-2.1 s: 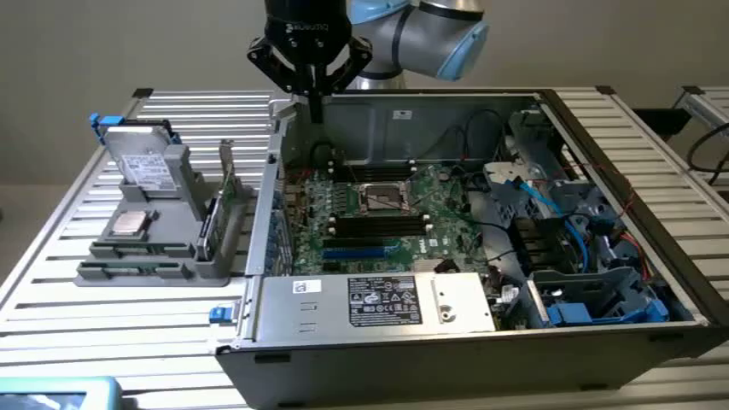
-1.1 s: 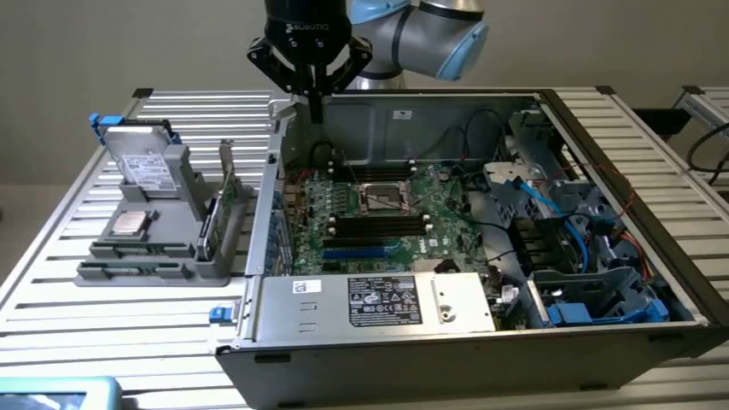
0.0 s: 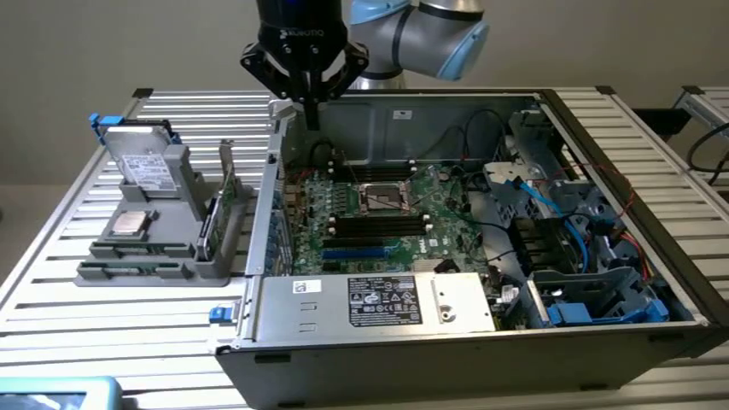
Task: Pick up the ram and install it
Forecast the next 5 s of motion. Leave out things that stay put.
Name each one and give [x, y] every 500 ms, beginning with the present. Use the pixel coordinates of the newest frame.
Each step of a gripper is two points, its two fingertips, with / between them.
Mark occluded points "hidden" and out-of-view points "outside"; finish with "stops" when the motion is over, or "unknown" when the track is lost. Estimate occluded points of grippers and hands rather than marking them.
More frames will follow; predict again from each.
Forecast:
gripper: [313, 127]/[313, 127] [299, 129]/[299, 129] [282, 130]/[281, 130] [262, 133]/[262, 133] [247, 139]/[246, 139] [235, 149]/[234, 149] [220, 159]/[220, 159] [203, 167]/[203, 167] [183, 172]/[182, 172] [163, 174]/[163, 173] [143, 175]/[143, 175]

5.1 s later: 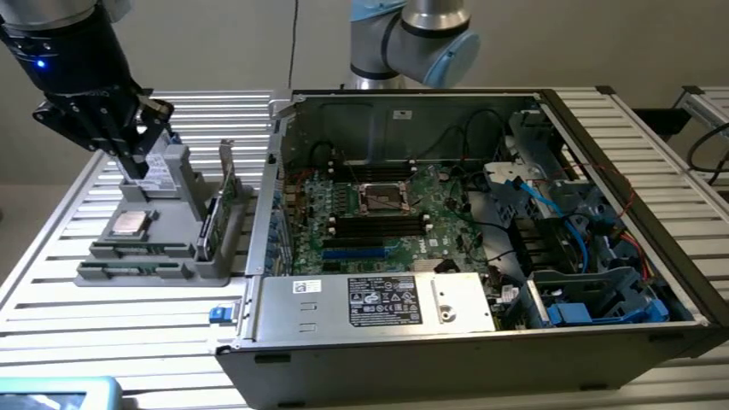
gripper: [139, 176]/[139, 176] [121, 177]/[121, 177] [109, 179]/[108, 179] [107, 183]/[106, 183] [108, 187]/[107, 187] [109, 190]/[108, 190] stops

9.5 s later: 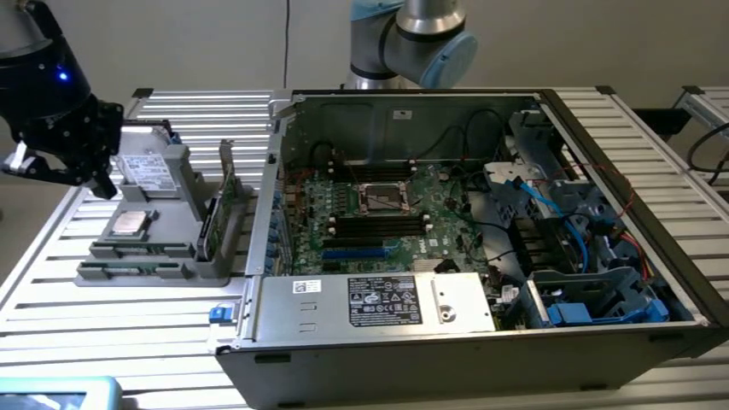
gripper: [107, 196]/[107, 197] [107, 197]/[107, 197] [107, 197]/[107, 197] [108, 197]/[107, 197] [108, 197]/[108, 198] [108, 197]/[108, 198] [111, 191]/[105, 204] [114, 190]/[103, 210] [118, 196]/[106, 216] [119, 205]/[107, 225] [122, 211]/[110, 231]

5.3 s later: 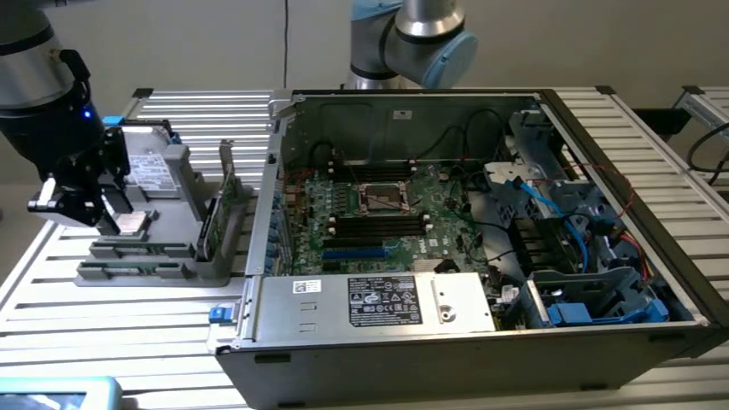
gripper: [124, 214]/[112, 234] [127, 219]/[115, 239] [130, 223]/[118, 243] [133, 228]/[121, 248] [135, 232]/[124, 252] [135, 237]/[124, 258] [137, 242]/[126, 262] [140, 246]/[129, 266] [141, 248]/[131, 268] [144, 250]/[134, 270] [146, 253]/[136, 273]

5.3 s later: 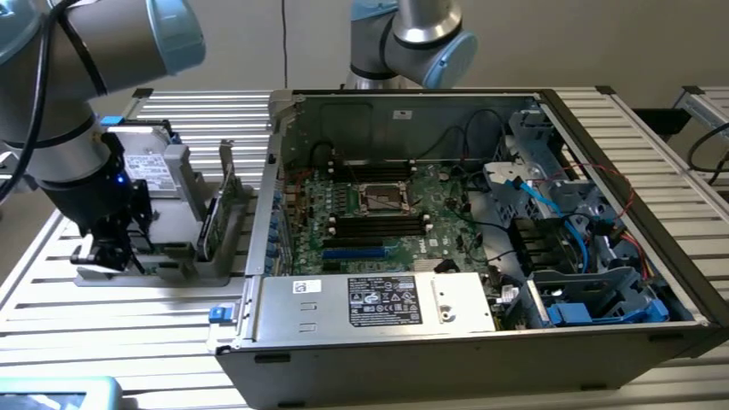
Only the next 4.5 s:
green RAM module: [133, 269] [133, 269] [133, 269] [133, 269] [133, 268] [132, 268] [125, 257] [118, 247] [113, 237] [107, 228]
gripper: [146, 254]/[136, 274] [147, 255]/[137, 275] [148, 257]/[138, 277] [149, 258]/[139, 278] [147, 266]/[143, 274] [144, 267]/[143, 269] [137, 258]/[137, 260] [130, 248]/[129, 250] [123, 237]/[122, 239] [121, 227]/[120, 229]

